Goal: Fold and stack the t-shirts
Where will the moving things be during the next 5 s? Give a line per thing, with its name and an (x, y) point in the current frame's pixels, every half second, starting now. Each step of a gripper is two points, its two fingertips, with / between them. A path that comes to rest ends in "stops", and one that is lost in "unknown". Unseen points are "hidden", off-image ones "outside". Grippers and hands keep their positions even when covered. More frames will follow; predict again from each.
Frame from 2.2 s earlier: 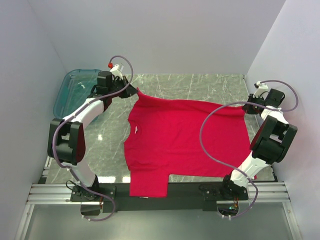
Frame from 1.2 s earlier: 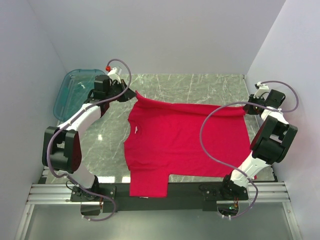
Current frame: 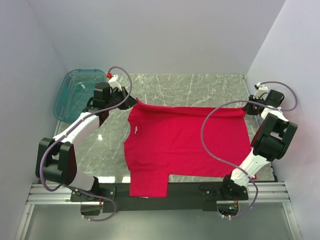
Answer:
robot's left gripper: (138, 102)/(138, 102) (139, 106)/(139, 106) (139, 108)/(139, 108) (138, 112)/(138, 112) (139, 115)/(139, 115) (138, 119)/(138, 119) (131, 136)/(139, 135) (141, 119)/(150, 118) (146, 123)/(154, 124) (151, 126)/(151, 126) (156, 138)/(166, 143)
robot's right gripper: (244, 109)/(244, 109) (244, 109)/(244, 109) (244, 109)/(244, 109) (243, 118)/(254, 119) (242, 116)/(254, 115) (241, 116)/(252, 116) (239, 117)/(250, 116) (224, 123)/(233, 119) (222, 124)/(230, 121) stops

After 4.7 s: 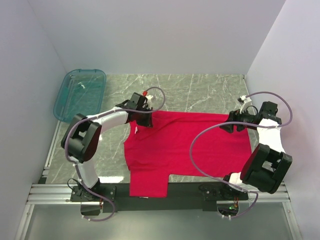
robot's left gripper: (153, 127)/(153, 127) (152, 137)/(163, 142) (123, 112)/(140, 115) (116, 117)/(133, 120) (116, 119)/(133, 122) (116, 119)/(133, 122) (116, 119)/(133, 122) (116, 119)/(133, 122) (117, 119)/(133, 122) (117, 119)/(134, 122) (119, 125)/(134, 123)
robot's right gripper: (220, 126)/(228, 122) (220, 126)/(228, 123) (226, 121)/(234, 119) (236, 110)/(243, 111) (239, 112)/(245, 113) (238, 114)/(243, 114) (239, 115)/(241, 116) (240, 115)/(240, 115) (245, 124)/(246, 124) (239, 125)/(252, 124) (221, 131)/(229, 125)

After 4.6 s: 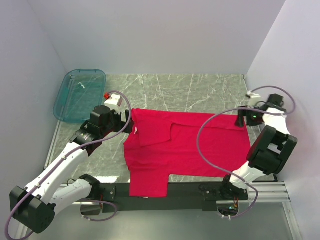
red t-shirt: (186, 149) (186, 149) (186, 149) (186, 149) (185, 148) (184, 147) (183, 146) (181, 144) (178, 141) (176, 137) (175, 136)
robot's left gripper: (117, 119)/(134, 122) (121, 130)/(135, 127) (124, 136)/(137, 131) (128, 116)/(139, 113) (134, 113)/(136, 113) (135, 112)/(135, 112) (134, 111)/(134, 111) (133, 101)/(133, 101) (123, 87)/(132, 84) (102, 99)/(115, 92) (110, 159)/(119, 149)
robot's right gripper: (235, 124)/(246, 123) (221, 135)/(229, 127) (219, 141)/(229, 133) (226, 123)/(235, 122) (232, 120)/(239, 121) (235, 116)/(243, 118) (235, 116)/(241, 117) (231, 110)/(239, 112) (218, 114)/(225, 111) (193, 167)/(191, 153) (193, 162)/(194, 148)

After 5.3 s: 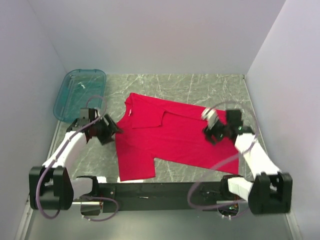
red t-shirt: (175, 136) (175, 136) (177, 133) (180, 131) stops
robot's left gripper: (115, 140)/(123, 132) (118, 122)/(125, 119) (102, 112)/(117, 110) (113, 119)/(125, 114) (117, 115)/(127, 110) (118, 114)/(128, 109) (120, 106)/(130, 100) (121, 122)/(129, 116) (137, 170)/(143, 166) (137, 185)/(144, 182) (140, 179)/(145, 177)
robot's right gripper: (205, 139)/(211, 131) (211, 138)/(212, 138) (216, 129)/(217, 128) (215, 126)/(219, 123) (216, 115)/(218, 115) (218, 109)/(220, 109) (218, 110)/(221, 109) (212, 121)/(215, 119) (199, 146)/(205, 131) stops

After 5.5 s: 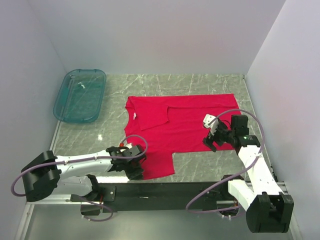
red t-shirt: (182, 130) (182, 130) (182, 130) (182, 130) (183, 129) (184, 127) (184, 125) (184, 122) (184, 121) stops
robot's left gripper: (142, 177)/(142, 177) (143, 176)/(143, 176) (143, 175)/(143, 175) (143, 175)/(143, 175) (144, 173)/(144, 173) (141, 158)/(141, 158) (140, 143)/(140, 143) (140, 134)/(140, 134) (140, 130)/(140, 130) (139, 125)/(139, 125) (139, 118)/(139, 118)
robot's right gripper: (204, 143)/(210, 129) (239, 146)/(249, 138) (250, 150)/(258, 143) (248, 151)/(252, 147) (249, 150)/(249, 150) (249, 142)/(249, 142) (249, 137)/(249, 137) (249, 133)/(249, 133) (248, 132)/(248, 132) (248, 131)/(248, 131) (247, 127)/(247, 127)

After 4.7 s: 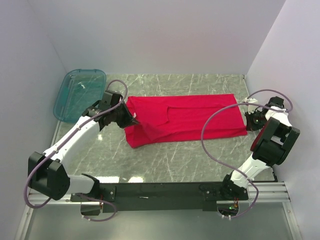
robot's left gripper: (138, 122)/(138, 122) (139, 116)/(139, 116) (140, 113)/(140, 113) (139, 112)/(139, 112) (139, 110)/(139, 110) (139, 109)/(139, 109) (140, 110)/(140, 110) (141, 108)/(141, 108) (141, 106)/(141, 106) stops
robot's right gripper: (247, 129)/(247, 129) (247, 126)/(247, 126) (246, 127)/(246, 127) (246, 125)/(246, 125) (246, 123)/(246, 123) (247, 123)/(247, 123) (246, 123)/(246, 123) (246, 123)/(246, 123) (246, 122)/(246, 122) (242, 119)/(253, 118) (239, 121)/(250, 119)

